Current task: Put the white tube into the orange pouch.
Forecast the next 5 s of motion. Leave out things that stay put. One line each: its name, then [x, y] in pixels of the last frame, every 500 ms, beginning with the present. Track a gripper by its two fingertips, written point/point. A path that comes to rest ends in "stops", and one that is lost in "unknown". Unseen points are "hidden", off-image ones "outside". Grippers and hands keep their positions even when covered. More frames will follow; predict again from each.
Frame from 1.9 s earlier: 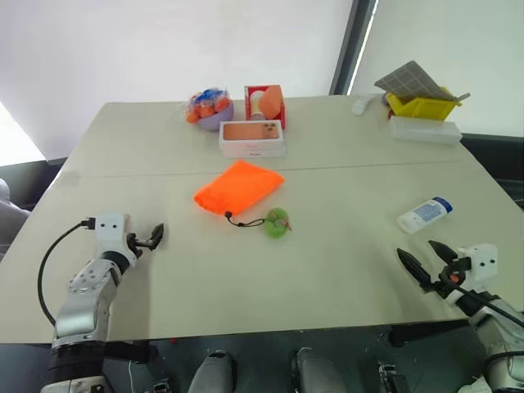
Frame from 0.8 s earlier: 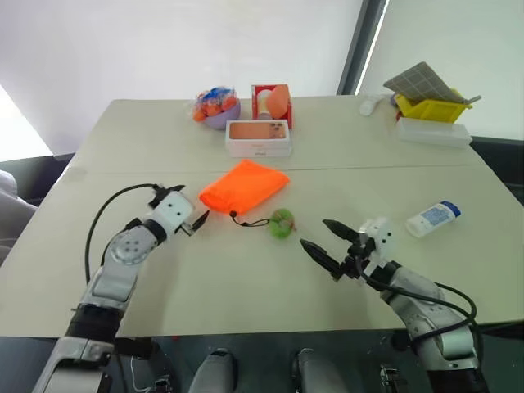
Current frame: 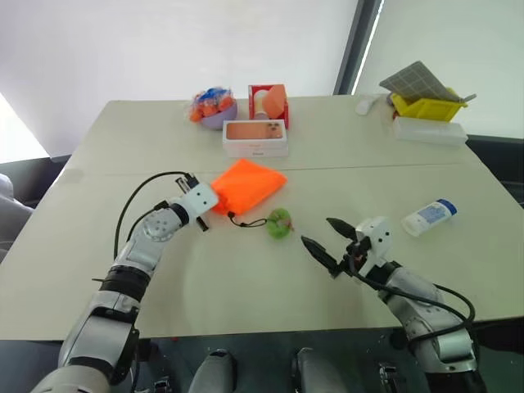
orange drawstring pouch: [242, 187] [242, 192] [235, 197] [234, 198] [234, 198] [235, 195] [236, 194] [236, 193] [240, 190] [243, 196] [247, 205]
white tube with blue cap: [428, 217] [427, 216] [423, 213] [424, 214] [420, 206] [327, 230] [268, 236] [256, 223] [248, 219] [259, 220] [259, 218]
left gripper: [215, 208]/[203, 193] [215, 207]/[213, 206] [228, 213]/[225, 212] [231, 214]/[229, 214] [234, 216]/[231, 215] [234, 204]/[232, 203] [235, 198]/[233, 196] [239, 205]/[236, 204] [243, 216]/[240, 215] [242, 221]/[239, 219] [255, 232]/[252, 230]
right gripper: [300, 236]/[326, 218] [339, 214]/[370, 203] [385, 209]/[417, 206] [400, 212]/[428, 221] [405, 216]/[427, 223] [327, 251]/[347, 239] [274, 260]/[293, 240] [260, 245]/[279, 228] [248, 238]/[266, 221] [258, 237]/[279, 223] [259, 231]/[278, 218]

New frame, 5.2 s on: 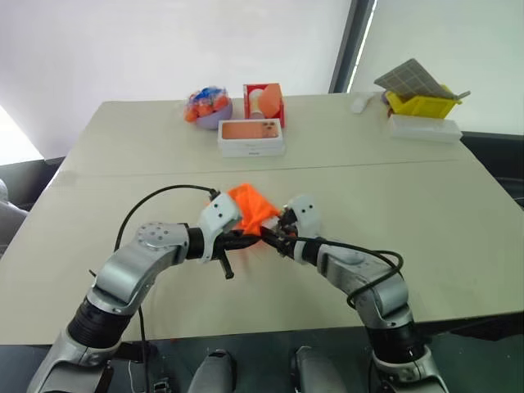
orange drawstring pouch: [248, 210] [242, 212] [234, 217] [233, 217] [233, 217] [232, 216] [234, 220] [235, 219] [240, 219] [242, 219] [249, 220]
white tube with blue cap: [258, 217] [245, 221] [234, 228] [233, 228] [233, 226] [230, 220] [232, 223] [233, 223] [238, 223] [239, 223] hidden
green plush charm: hidden hidden [284, 224] [285, 224] [284, 224] [285, 224] [284, 224] [295, 218] [329, 202] [330, 195] [353, 178]
left gripper: [261, 237]/[259, 236] [250, 238]/[248, 237] [226, 232]/[223, 231] [223, 231]/[220, 229] [228, 230]/[225, 230] [232, 232]/[230, 231] [231, 243]/[227, 241] [233, 226]/[222, 216] [238, 208]/[225, 197] [253, 217]/[235, 195] [280, 228]/[266, 199]
right gripper: [258, 228]/[275, 215] [250, 234]/[266, 215] [253, 249]/[272, 220] [261, 250]/[274, 229] [249, 247]/[252, 244] [248, 238]/[252, 231] [276, 242]/[286, 228] [295, 227]/[300, 222] [329, 213]/[335, 208] [329, 207]/[335, 202] [351, 188]/[357, 184]

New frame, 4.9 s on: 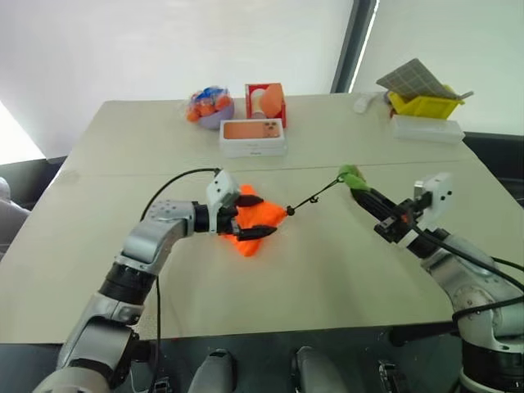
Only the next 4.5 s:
orange drawstring pouch: [250, 219] [248, 221] [246, 222] [246, 222] [244, 223] [246, 227] [246, 230] [246, 230] [242, 224] [240, 221]
green plush charm: [353, 178] [352, 178] [349, 179] [346, 179] [345, 180] [342, 180] [342, 180] [342, 179] [366, 186] [339, 208]
left gripper: [278, 228]/[264, 200] [290, 228]/[277, 198] [301, 229]/[288, 198] [294, 214]/[292, 211] [287, 211]/[286, 207] [292, 222]/[288, 212] [300, 228]/[290, 210] [296, 225]/[294, 220] [270, 242]/[269, 237] [248, 217]/[235, 203]
right gripper: [351, 188]/[357, 184] [350, 189]/[356, 185] [346, 191]/[352, 187] [344, 191]/[350, 187] [342, 192]/[348, 188] [340, 192]/[345, 188] [339, 192]/[345, 188] [339, 191]/[345, 187] [372, 191]/[377, 188] [346, 215]/[367, 203]

